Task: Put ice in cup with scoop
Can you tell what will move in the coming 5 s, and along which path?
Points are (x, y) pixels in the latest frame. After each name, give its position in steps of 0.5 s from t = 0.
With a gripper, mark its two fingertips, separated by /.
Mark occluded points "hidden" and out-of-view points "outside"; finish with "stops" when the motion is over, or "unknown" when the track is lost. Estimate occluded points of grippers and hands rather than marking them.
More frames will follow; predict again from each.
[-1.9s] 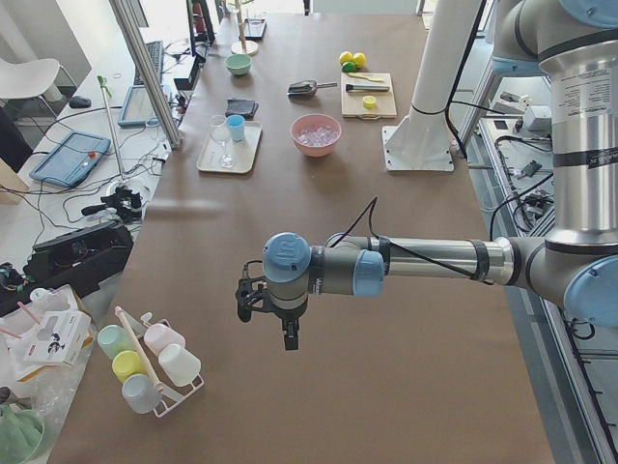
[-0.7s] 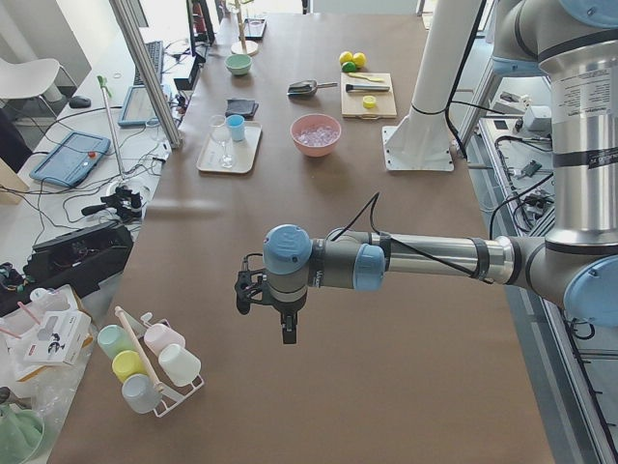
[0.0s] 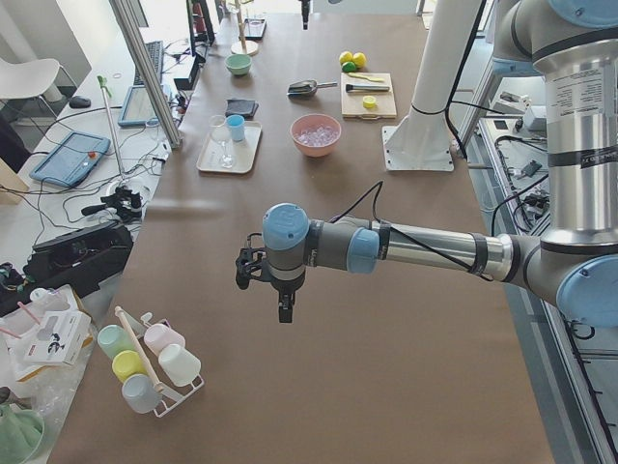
metal scoop: (307, 88) (307, 88) (307, 88) (307, 88) (307, 88) (307, 88) (307, 88) (306, 86) (294, 70) (288, 64) (283, 62)
robot's left gripper: (287, 317)/(290, 283) (282, 289)/(289, 259) (279, 243)/(293, 218) (285, 208)/(302, 187) (295, 182)/(316, 168) (306, 171)/(328, 161) (314, 166)/(337, 160) (311, 162)/(335, 163) (313, 159)/(335, 163) (326, 153)/(349, 155) (334, 155)/(356, 156)
robot's right gripper: (306, 27)/(305, 20) (314, 53)/(314, 44) (323, 77)/(323, 68) (330, 88)/(329, 77) (330, 92)/(329, 80) (330, 92)/(330, 82) (331, 91)/(331, 87) (332, 90)/(332, 88) (322, 76)/(322, 73) (308, 58)/(306, 55) (306, 53)/(304, 51)

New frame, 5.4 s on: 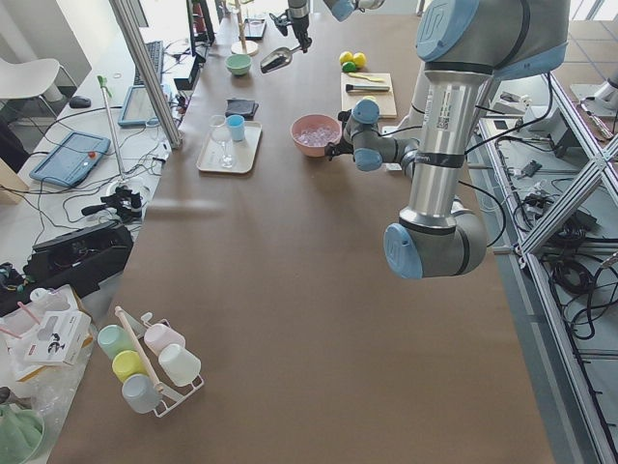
metal scoop: (279, 59) (289, 66) (298, 71) (307, 77) (316, 83) (319, 90) (321, 97) (322, 105) (321, 114) (319, 120) (318, 123)
robot's left gripper: (330, 159)/(352, 160) (314, 163)/(336, 162) (311, 161)/(333, 160) stops
robot's right gripper: (306, 51)/(303, 48) (314, 51)/(310, 48) (326, 47)/(322, 44) (328, 51)/(324, 48) (335, 53)/(330, 52) (338, 54)/(334, 52) (338, 61)/(334, 60) (341, 67)/(336, 66) (341, 76)/(336, 74) (340, 87)/(335, 85) (337, 95)/(333, 93)

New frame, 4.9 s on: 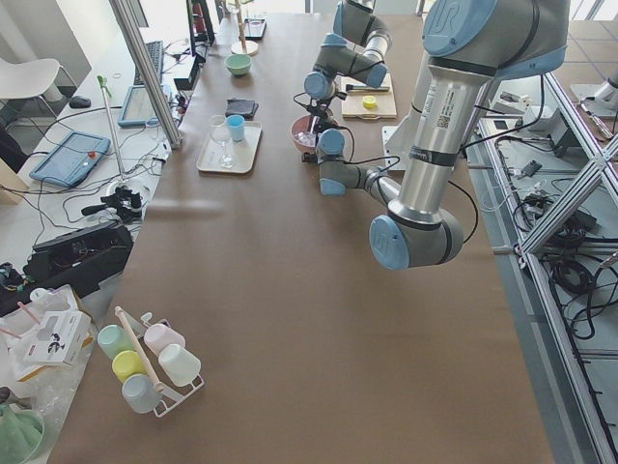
metal scoop: (318, 124) (318, 121) (319, 119) (320, 119) (320, 119) (321, 119) (321, 117) (321, 116) (322, 114) stops
robot's right gripper: (337, 94)/(333, 92) (336, 95)/(332, 94) (334, 98)/(330, 97) (333, 102)/(329, 100) (332, 106)/(328, 104) (331, 108)/(327, 107) (332, 107)/(327, 106) stops

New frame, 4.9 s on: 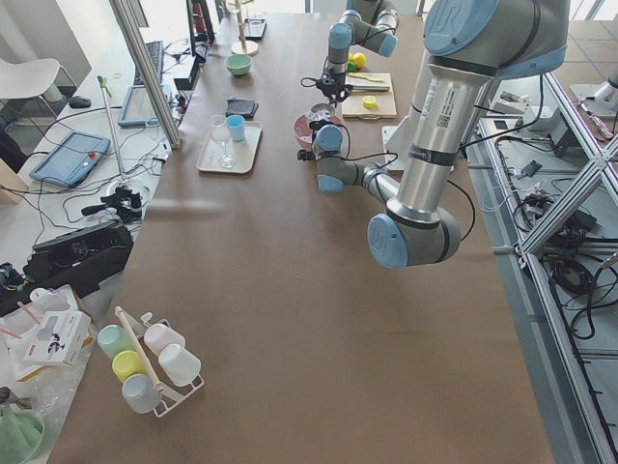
metal scoop: (323, 111) (323, 108) (318, 104) (300, 91) (284, 82) (270, 78) (247, 79) (241, 82) (238, 85) (243, 88) (250, 90)
robot's left gripper: (303, 159)/(325, 159) (303, 157)/(324, 158) (301, 158)/(323, 158) (295, 160)/(318, 159) (294, 161)/(317, 160) (290, 168)/(314, 165) (281, 187)/(305, 180) (276, 214)/(300, 204) (276, 253)/(297, 233) (282, 297)/(294, 266) (298, 320)/(303, 285)
robot's right gripper: (336, 106)/(331, 104) (335, 105)/(331, 104) (335, 104)/(331, 102) (321, 94)/(318, 92) (311, 89)/(309, 86) (303, 82)/(301, 80) (280, 81)/(279, 78) (262, 82)/(261, 79) (268, 82)/(266, 79) (279, 88)/(277, 86) (286, 88)/(284, 85)

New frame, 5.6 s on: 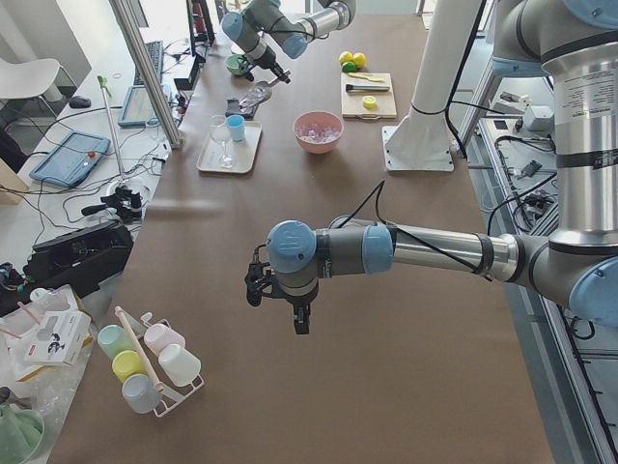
robot's right gripper: (290, 81)/(287, 78) (289, 78)/(287, 76) (283, 75)/(281, 72) (281, 77)/(279, 74) (280, 80)/(278, 77) (280, 81)/(278, 79) (282, 82)/(279, 79) (281, 80)/(279, 77) (281, 79)/(279, 76) (279, 76)/(276, 73) (275, 71)/(272, 68)

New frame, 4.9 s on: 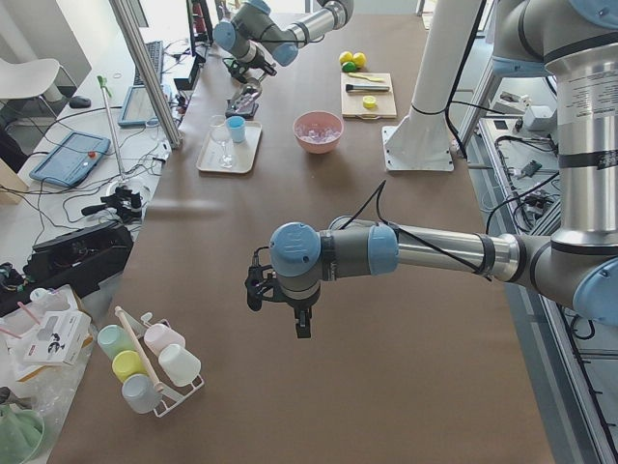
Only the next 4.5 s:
metal scoop: (247, 94) (243, 87) (243, 89) (244, 91) (245, 91) (246, 89) (248, 86) (257, 81) (272, 76) (287, 70)
robot's right gripper: (276, 72)/(273, 69) (271, 66)/(268, 63) (270, 67)/(267, 63) (272, 68)/(268, 65) (271, 69)/(268, 65) (272, 69)/(268, 65) (276, 71)/(272, 67) (284, 68)/(282, 65) (304, 64)/(303, 61) (314, 71)/(314, 69)

